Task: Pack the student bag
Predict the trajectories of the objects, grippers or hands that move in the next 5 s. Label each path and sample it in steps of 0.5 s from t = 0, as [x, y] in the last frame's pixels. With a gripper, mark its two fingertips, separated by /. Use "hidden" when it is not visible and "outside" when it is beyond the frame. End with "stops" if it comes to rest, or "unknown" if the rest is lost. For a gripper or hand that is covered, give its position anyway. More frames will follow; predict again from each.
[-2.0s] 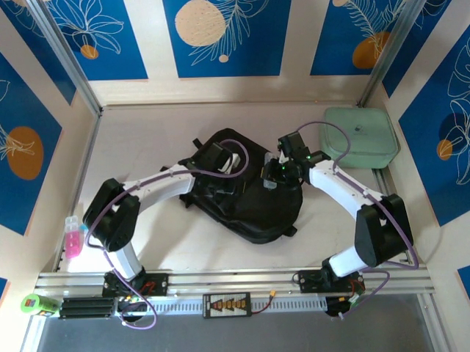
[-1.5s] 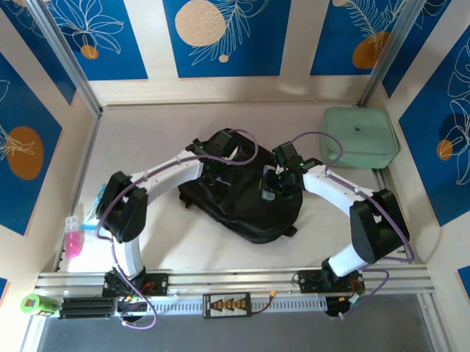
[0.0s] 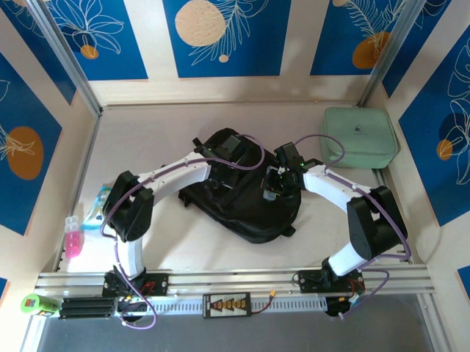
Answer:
small clear plastic case: [271, 183] [271, 183] [270, 183] [257, 186] [243, 190] [240, 189] [242, 182] [245, 176] [246, 175] [248, 173] [250, 172]
robot's right gripper: [268, 187]/[276, 190] [268, 187]/[276, 190] [267, 186]/[276, 189] [251, 187]/[259, 187] [242, 196]/[249, 195] [239, 200]/[247, 198] [237, 182]/[247, 183] [243, 184]/[256, 187] [248, 189]/[252, 191] [236, 177]/[238, 178] [234, 176]/[235, 177]

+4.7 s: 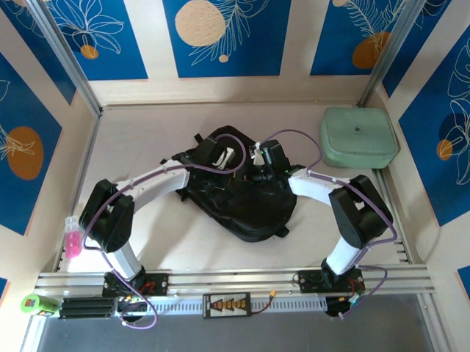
small clear plastic case: [248, 172] [251, 171] [231, 183] [212, 194] [206, 200] [208, 196] [211, 188] [210, 192] [212, 196] [214, 198] hidden
robot's left gripper: [226, 180]/[226, 180] [219, 176]/[227, 177] [177, 171]/[192, 167] [157, 184]/[178, 172] [156, 185]/[178, 173] [157, 185]/[178, 174] [158, 186]/[179, 174] [159, 186]/[180, 174] [159, 186]/[181, 175] [162, 186]/[181, 176] [193, 195]/[205, 187]
robot's right gripper: [235, 175]/[236, 175] [241, 175]/[245, 176] [228, 178]/[240, 173] [205, 192]/[213, 181] [206, 202]/[215, 186] [211, 196]/[218, 186] [212, 187]/[219, 180] [211, 192]/[219, 183] [214, 196]/[220, 189] [217, 190]/[217, 189] [223, 183]/[224, 182]

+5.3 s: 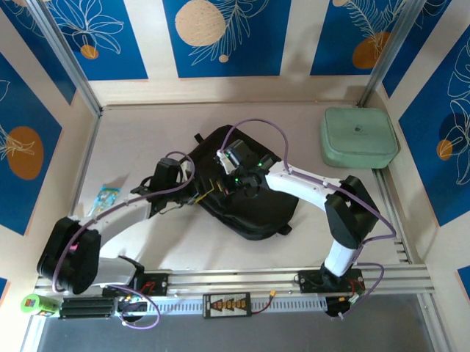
black backpack: [239, 183] [241, 182] [242, 181] [244, 180] [248, 172] [251, 163] stops
robot's left gripper: [206, 193]/[213, 188] [213, 192]/[215, 191] [214, 189]/[215, 189] [214, 190]/[214, 190] [213, 170]/[213, 169] [218, 138]/[225, 135] [170, 126]/[194, 119] [122, 172]/[148, 163] [126, 169]/[152, 166] [127, 168]/[153, 166] [136, 173]/[160, 172]
robot's right gripper: [223, 184]/[223, 184] [223, 184]/[224, 183] [237, 173]/[237, 173] [261, 155]/[261, 155] [267, 151]/[267, 151] [268, 142]/[273, 143] [289, 121]/[316, 129] [327, 162]/[352, 174] [316, 169]/[342, 175] [305, 167]/[329, 170] [302, 163]/[326, 164]

